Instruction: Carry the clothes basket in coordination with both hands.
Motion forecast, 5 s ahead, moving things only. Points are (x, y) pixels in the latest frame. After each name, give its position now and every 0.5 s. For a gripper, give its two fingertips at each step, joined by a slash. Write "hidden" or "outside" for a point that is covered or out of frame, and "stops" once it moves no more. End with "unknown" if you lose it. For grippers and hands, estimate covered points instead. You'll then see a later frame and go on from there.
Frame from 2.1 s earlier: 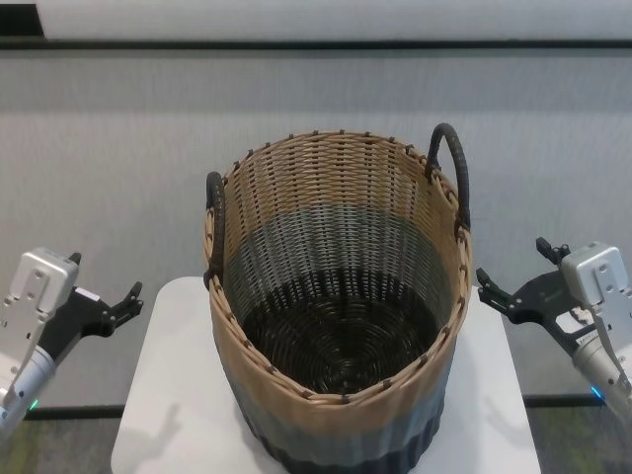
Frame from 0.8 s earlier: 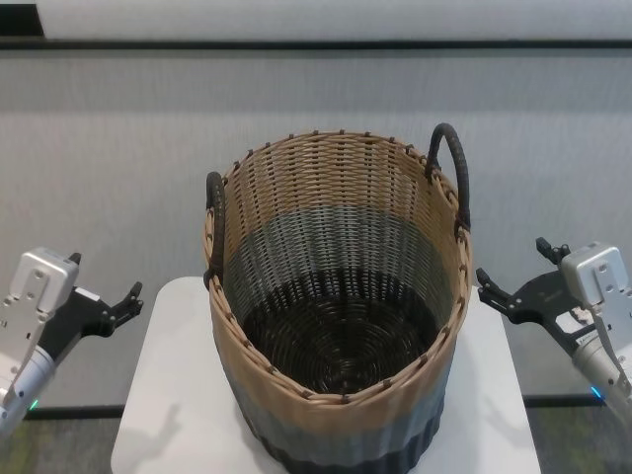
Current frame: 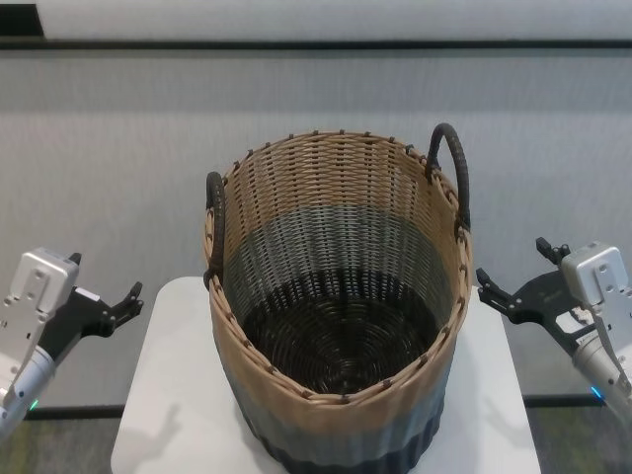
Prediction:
robot's left gripper: (79, 244)/(137, 273) (84, 240)/(142, 271) (81, 223)/(140, 257) (73, 187)/(135, 223) (96, 159)/(159, 195) (138, 159)/(198, 196) (163, 186)/(220, 215) (183, 195)/(237, 215) (194, 190)/(248, 210) (200, 193)/(253, 213) (203, 199)/(255, 217)
robot's right gripper: (477, 273)/(532, 246) (484, 270)/(539, 244) (496, 265)/(553, 242) (496, 266)/(553, 243) (494, 269)/(550, 247) (493, 274)/(548, 253) (492, 276)/(547, 256) (493, 277)/(547, 258) stops

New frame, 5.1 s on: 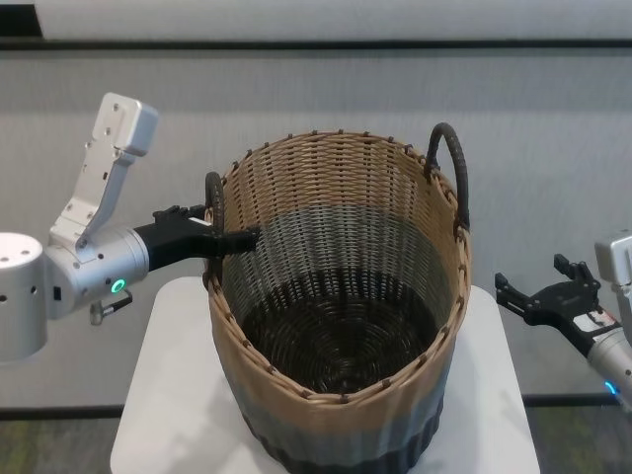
robot's right gripper: (497, 278)/(551, 261) (504, 274)/(559, 259) (510, 262)/(567, 249) (506, 224)/(566, 209) (495, 177)/(557, 161) (469, 169)/(529, 152) (431, 189)/(487, 172) (415, 190)/(470, 171) (406, 184)/(459, 163) (395, 184)/(447, 164) (391, 185)/(442, 169)

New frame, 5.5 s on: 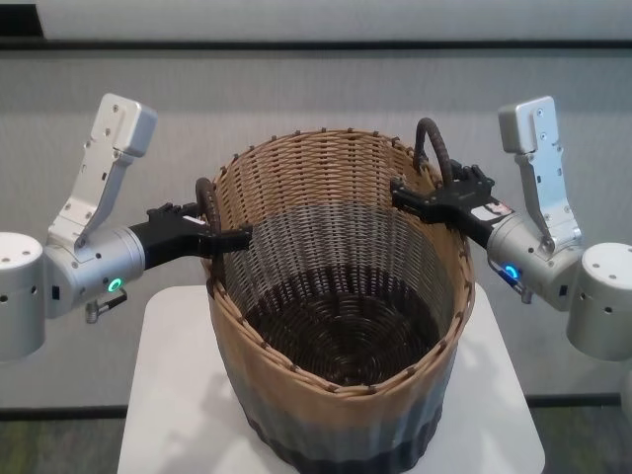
woven clothes basket: (336, 291) (336, 291) (335, 291) (335, 291) (334, 290) (334, 290) (333, 290) (332, 283) (326, 256) (320, 230) (321, 222)
robot's left gripper: (198, 198)/(249, 217) (198, 198)/(249, 217) (202, 199)/(246, 215) (211, 202)/(237, 212) (217, 206)/(226, 209) (219, 208)/(221, 208) (220, 206)/(222, 207) (220, 191)/(222, 191) (222, 159)/(224, 159) (222, 127)/(224, 128) (219, 112)/(221, 113)
robot's right gripper: (391, 187)/(442, 171) (391, 189)/(443, 173) (393, 188)/(441, 173) (400, 185)/(433, 175) (410, 183)/(425, 178) (417, 182)/(421, 181) (418, 181)/(421, 180) (420, 168)/(423, 167) (425, 145)/(428, 144) (431, 121)/(435, 120) (434, 100)/(437, 99)

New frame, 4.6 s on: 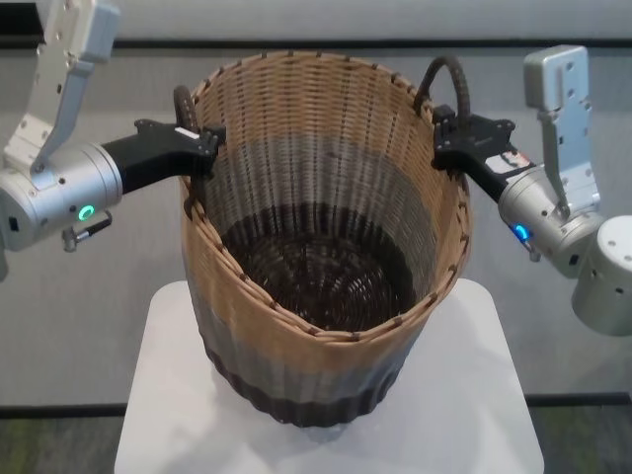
robot's left gripper: (221, 122)/(223, 123) (219, 111)/(221, 111) (220, 104)/(222, 104) stops
robot's right gripper: (432, 116)/(435, 115) (434, 97)/(437, 97) (434, 86)/(437, 85) stops

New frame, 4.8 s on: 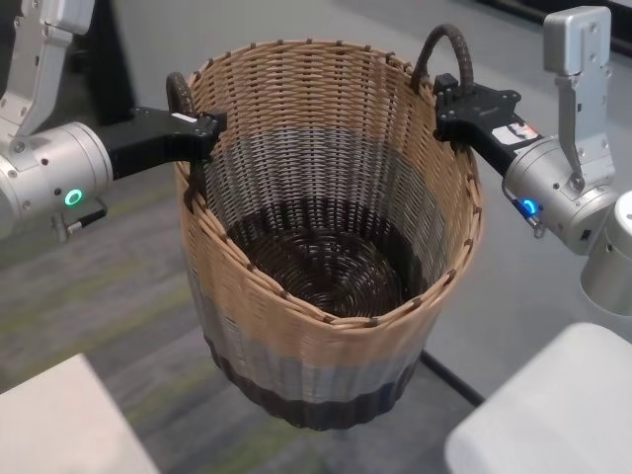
woven clothes basket: (324, 219) (324, 218) (325, 219) (325, 217) (324, 217) (324, 218) (325, 219) (328, 219) (334, 218) stops
robot's left gripper: (221, 102)/(222, 103) (221, 102)/(222, 103) (221, 102)/(222, 103) (221, 102)/(222, 103) (221, 102)/(222, 103) (221, 102)/(222, 103) (221, 102)/(222, 103) (222, 102)/(224, 103) (235, 102)/(237, 103) (245, 101)/(247, 101) (248, 102)/(249, 103)

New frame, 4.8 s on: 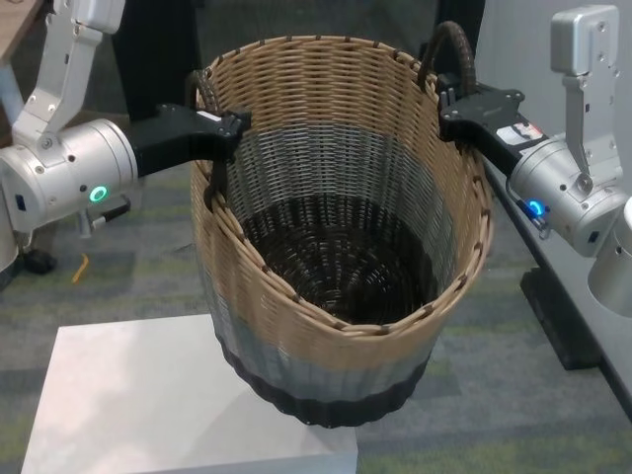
woven clothes basket: (337, 218) (336, 221) (310, 232) (283, 242) (238, 271) (215, 291) (190, 308) (155, 314) (150, 324) stops
robot's left gripper: (247, 101)/(249, 102) (248, 105)/(250, 105) (239, 110)/(241, 110) (200, 123)/(202, 124) (150, 146)/(152, 146) (122, 172)/(123, 172) (88, 186)/(89, 186) (48, 191)/(50, 192) (32, 203)/(34, 203) (30, 205)/(32, 205) (36, 199)/(38, 199)
robot's right gripper: (435, 82)/(438, 81) (429, 82)/(432, 82) (401, 90)/(404, 89) (350, 114)/(353, 113) (295, 147)/(298, 145) (262, 177)/(264, 174) (242, 198)/(244, 196) (224, 211)/(226, 209) (210, 217)/(212, 214) (212, 217)/(214, 215) (226, 215)/(229, 213)

